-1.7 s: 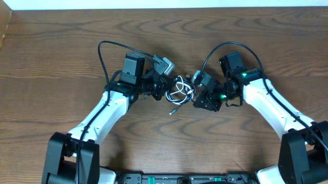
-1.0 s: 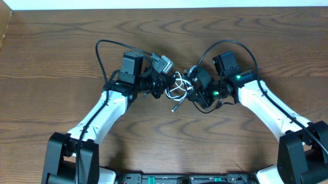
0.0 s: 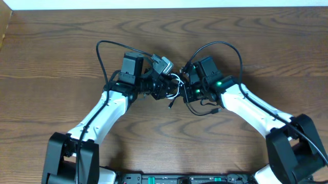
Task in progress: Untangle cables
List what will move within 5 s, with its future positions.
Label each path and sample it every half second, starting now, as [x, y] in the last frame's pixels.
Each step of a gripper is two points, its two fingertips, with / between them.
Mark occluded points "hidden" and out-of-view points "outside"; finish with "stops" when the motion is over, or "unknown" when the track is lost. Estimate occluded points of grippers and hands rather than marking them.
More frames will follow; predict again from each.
white cable: [174, 86] [176, 88] [179, 89] [179, 89] [179, 87] [179, 87] [179, 87] [178, 87] [177, 86] [178, 85] [181, 78]
black cable: [186, 94] [188, 94] [191, 95] [191, 96] [191, 94] [191, 94] [191, 94] [191, 93] [190, 93] [190, 89] [191, 80]
robot's left gripper: [171, 79]/[178, 86] [162, 76]/[173, 82] [168, 82]/[175, 84] [170, 80]/[177, 83] [172, 79]/[175, 79] [173, 79]/[174, 79] [173, 79]/[174, 79] [172, 79]/[173, 79] [172, 79]/[172, 79] [171, 79]/[171, 79] [168, 74]/[169, 75]
robot's right gripper: [181, 94]/[181, 94] [187, 88]/[187, 88] [187, 88]/[189, 87] [191, 84]/[196, 84] [191, 83]/[197, 83] [189, 85]/[196, 84] [188, 84]/[195, 84] [190, 87]/[197, 87] [184, 86]/[192, 84] [189, 89]/[197, 87] [193, 84]/[202, 81]

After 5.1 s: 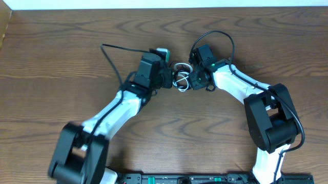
white cable: [182, 77] [194, 83] [194, 86] [194, 87] [193, 88] [191, 88] [188, 84] [186, 85] stops
black cable: [191, 78] [202, 79] [202, 82] [202, 83] [202, 83] [200, 83] [198, 82] [196, 83] stops
robot's left gripper: [169, 70]/[170, 70] [162, 68]/[163, 69] [157, 87]/[159, 86] [157, 94]/[160, 93] [158, 96]/[160, 95] [162, 95]/[166, 94] [170, 87]/[175, 86] [174, 87]/[180, 85] [178, 84]/[183, 84] [175, 83]/[182, 83] [180, 85]/[181, 85]
robot's right gripper: [194, 84]/[203, 80] [209, 86]/[216, 83] [196, 80]/[205, 77] [181, 82]/[189, 79] [177, 79]/[184, 76] [178, 78]/[178, 78] [177, 69]/[177, 69] stops

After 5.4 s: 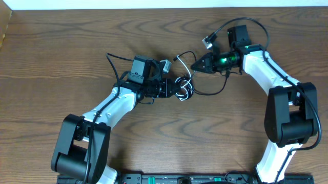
white cable: [183, 84] [183, 81] [180, 77] [182, 76] [186, 82] [185, 83] [184, 83] [185, 83] [185, 81] [185, 83] [185, 85]
robot's left gripper: [178, 89]/[179, 89] [174, 86]/[175, 86] [173, 79]/[174, 80] [172, 79]/[173, 80] [180, 88]/[181, 90] [177, 87]/[177, 89] [176, 87]/[177, 88] [176, 87]/[177, 88] [177, 84]/[177, 85] stops
robot's right gripper: [192, 67]/[192, 67] [207, 69]/[207, 69] [212, 78]/[216, 81] [217, 67]/[221, 70] [200, 63]/[202, 64] [197, 81]/[200, 82] [202, 78]/[207, 79] [202, 72]/[207, 73] [201, 71]/[207, 72] [200, 82]/[204, 82] [204, 82]/[206, 82]

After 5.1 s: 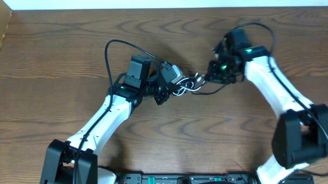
black cable: [195, 85] [195, 84] [195, 85] [195, 85] [195, 85] [194, 84] [193, 84] [192, 84] [191, 84] [190, 84] [189, 81]
robot's right gripper: [205, 77]/[208, 78] [199, 68]/[204, 71] [191, 74]/[194, 76] [194, 79]/[197, 81] [194, 77]/[196, 78] [192, 79]/[192, 79] [180, 65]/[180, 65] [190, 73]/[195, 74] [190, 75]/[193, 76] [188, 76]/[189, 76] [180, 71]/[180, 71]

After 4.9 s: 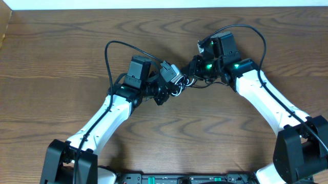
white cable: [181, 84] [183, 85] [183, 85] [183, 88] [182, 91] [182, 86] [183, 86] [183, 87] [181, 91] [180, 93] [179, 89]
black cable: [189, 81] [190, 81] [190, 82] [189, 86] [188, 90] [188, 82] [192, 88] [193, 90] [191, 93] [189, 94] [187, 91]
robot's right gripper: [181, 71]/[181, 71] [178, 64]/[178, 64] [192, 67]/[195, 70] [184, 76]/[187, 79] [182, 80]/[185, 83] [175, 72]/[175, 72] [184, 52]/[184, 52] [190, 63]/[192, 68] [182, 76]/[187, 80] [179, 85]/[185, 89] [175, 77]/[175, 77]

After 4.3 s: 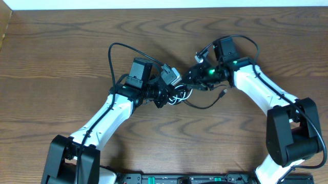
white cable: [180, 94] [179, 90] [178, 86] [179, 86] [180, 86] [180, 87] [179, 87] [179, 88] [178, 88] [177, 87] [179, 83]
black cable: [190, 96] [188, 92] [186, 89] [187, 91] [189, 96] [189, 95] [189, 94] [189, 93] [189, 89] [187, 86] [183, 80]
robot's right gripper: [179, 82]/[184, 86] [179, 81]/[181, 83] [170, 70]/[170, 70] [183, 44]/[183, 44] [188, 65]/[190, 70] [185, 74]/[188, 79] [184, 76]/[185, 78] [181, 75]/[182, 76] [177, 74]/[177, 75] [172, 78]/[172, 78] [166, 66]/[166, 66]

